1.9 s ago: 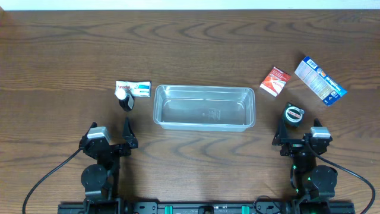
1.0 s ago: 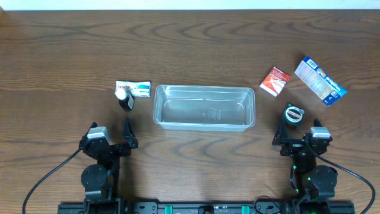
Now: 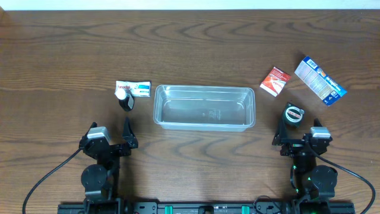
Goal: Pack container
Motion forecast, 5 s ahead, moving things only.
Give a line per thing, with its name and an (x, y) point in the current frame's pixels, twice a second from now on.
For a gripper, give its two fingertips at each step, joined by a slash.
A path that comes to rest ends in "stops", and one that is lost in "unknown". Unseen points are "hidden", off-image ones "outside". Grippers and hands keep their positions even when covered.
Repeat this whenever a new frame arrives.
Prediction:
right gripper: (281, 118)/(316, 119) (281, 118)/(317, 119) (282, 118)/(317, 118) (282, 118)/(318, 118) (284, 116)/(321, 117) (284, 98)/(322, 99) (285, 80)/(323, 82) (290, 66)/(327, 67) (315, 64)/(349, 67) (304, 76)/(334, 69) (308, 77)/(332, 71)

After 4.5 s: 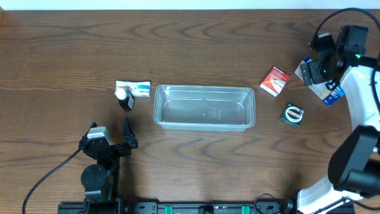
blue Kool Fever box: (321, 81) (321, 82) (321, 82) (318, 74) (287, 51) (238, 88) (224, 98) (221, 101) stops
right gripper: (304, 76)/(334, 69) (308, 77)/(332, 71) (313, 78)/(330, 73) (313, 72)/(326, 68) (291, 63)/(301, 53) (255, 99)/(258, 85) (237, 106)/(238, 93) (232, 107)/(233, 94) stops

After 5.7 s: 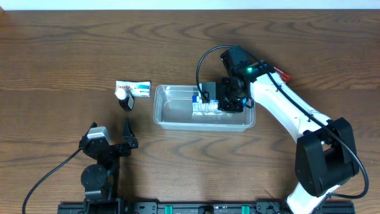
blue Kool Fever box: (220, 104) (220, 106) (218, 114) stops
right gripper: (229, 110)/(230, 97) (227, 114)/(228, 98) (228, 118)/(229, 98) (221, 118)/(230, 100) (218, 121)/(229, 103) (218, 125)/(230, 105) (218, 128)/(230, 107) (220, 130)/(232, 109) (216, 106)/(229, 85) (245, 74)/(259, 53) (274, 63)/(304, 75)

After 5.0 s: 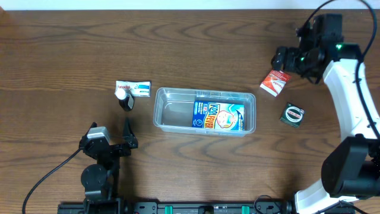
small red box: (275, 81) (275, 81) (276, 82) (277, 86) (278, 94) (278, 97) (278, 97) (278, 97) (277, 97) (269, 93) (252, 86)
right gripper: (274, 62)/(305, 74) (270, 73)/(295, 90) (269, 77)/(290, 92) (271, 81)/(289, 93) (274, 83)/(296, 94) (278, 75)/(307, 88) (272, 77)/(305, 91) (270, 83)/(299, 94) (270, 88)/(292, 95) (262, 87)/(281, 93) (246, 81)/(262, 87)

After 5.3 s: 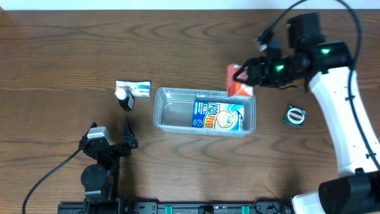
small red box: (240, 81) (216, 93) (188, 102) (174, 108) (174, 109) (173, 108) (173, 108) stops
right gripper: (236, 77)/(249, 83) (210, 90)/(222, 98) (181, 101)/(193, 111) (167, 108)/(181, 118) (166, 109)/(182, 117) (165, 108)/(181, 115) (163, 108)/(183, 115) (185, 105)/(209, 114) (224, 101)/(251, 112) (257, 97)/(287, 111) (269, 97)/(299, 115)

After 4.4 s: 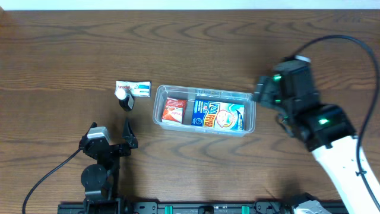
small dark green box: (294, 116) (294, 116) (294, 116) (294, 116) (294, 115) (290, 109) (275, 76) (211, 91) (177, 103) (176, 97) hidden
right gripper: (255, 97)/(285, 110) (266, 97)/(297, 114) (276, 98)/(306, 118) (279, 103)/(304, 119) (281, 107)/(303, 121) (281, 105)/(298, 116) (268, 74)/(279, 86) (204, 92)/(217, 100) (169, 105)/(184, 109) (167, 100)/(183, 105) (161, 103)/(184, 106)

